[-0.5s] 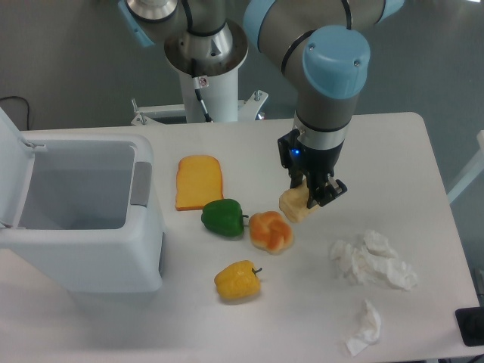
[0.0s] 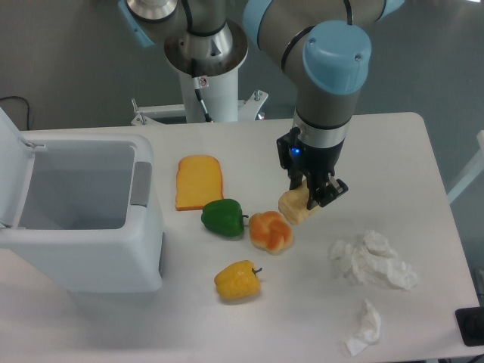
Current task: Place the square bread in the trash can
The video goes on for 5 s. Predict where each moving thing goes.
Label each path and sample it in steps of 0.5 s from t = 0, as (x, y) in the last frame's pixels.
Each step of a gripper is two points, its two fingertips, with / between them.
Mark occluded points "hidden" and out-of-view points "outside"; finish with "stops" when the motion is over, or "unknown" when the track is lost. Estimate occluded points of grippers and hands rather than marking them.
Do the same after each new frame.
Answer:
pale square bread: (297, 203) (280, 200) (262, 197) (244, 194) (185, 188) (129, 181) (95, 184) (97, 214) (108, 234) stops
gripper: (313, 209)/(297, 191) (312, 207)/(294, 190) (298, 203)/(275, 189) (256, 197)/(228, 187) (199, 188)/(169, 176) (144, 181)/(114, 167) (105, 178)/(78, 163) (99, 180)/(69, 162) (103, 182)/(66, 159) (154, 184)/(101, 158) (232, 191)/(178, 169)

